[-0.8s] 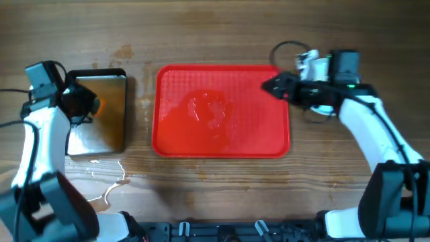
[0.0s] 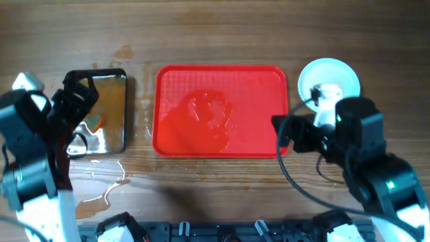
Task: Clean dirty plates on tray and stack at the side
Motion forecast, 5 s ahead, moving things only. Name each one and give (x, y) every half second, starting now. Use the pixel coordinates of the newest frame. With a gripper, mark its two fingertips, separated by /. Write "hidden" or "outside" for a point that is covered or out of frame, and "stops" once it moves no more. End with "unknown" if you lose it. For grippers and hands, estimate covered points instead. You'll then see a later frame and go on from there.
robot's left gripper: (68, 103)/(89, 76) (66, 109)/(89, 83) (66, 109)/(89, 83) (66, 109)/(90, 83) (66, 109)/(90, 83) (66, 109)/(90, 83) (105, 123)/(130, 103) (126, 132)/(151, 127) (116, 128)/(149, 128) (112, 128)/(146, 127) (111, 127)/(147, 128)
robot's right gripper: (272, 115)/(301, 113) (277, 121)/(311, 123) (272, 108)/(304, 109) (302, 124)/(331, 120) (303, 126)/(339, 120) stops

